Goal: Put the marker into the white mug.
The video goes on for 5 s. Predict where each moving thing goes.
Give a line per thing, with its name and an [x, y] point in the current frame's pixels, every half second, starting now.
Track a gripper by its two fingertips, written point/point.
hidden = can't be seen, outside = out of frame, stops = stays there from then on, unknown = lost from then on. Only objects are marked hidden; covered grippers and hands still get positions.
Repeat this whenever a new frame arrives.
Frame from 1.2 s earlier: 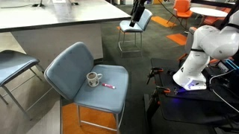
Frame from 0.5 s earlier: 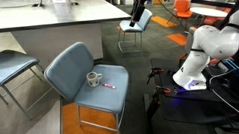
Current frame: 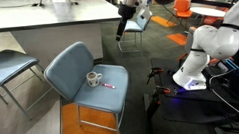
pink marker: [109, 86] [109, 86] [109, 86] [109, 86] [109, 86] [109, 86] [109, 86] [109, 86] [108, 87] [105, 86] [101, 82]
gripper: [120, 31]/[118, 39] [107, 52]/[103, 59] [105, 68]/[101, 75] [110, 77]/[106, 85] [109, 75]/[105, 82] [106, 76]/[102, 83] [105, 80]/[102, 86] [105, 82]/[102, 87] [104, 84]/[103, 86] [102, 86]/[101, 87] [94, 78]/[93, 80]

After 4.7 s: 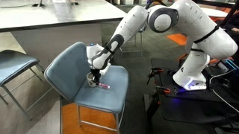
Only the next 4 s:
pink marker: [103, 85] [99, 79] [96, 72] [93, 68] [90, 69] [88, 71] [87, 73] [90, 77] [91, 78]
gripper: [98, 83]/[97, 84] [93, 75]/[92, 76] [92, 67]/[91, 69] [89, 63]/[88, 64] [84, 62]/[83, 63] [81, 64]/[81, 66] [81, 68]/[80, 69] [83, 67]/[80, 71] [86, 66]/[82, 72]

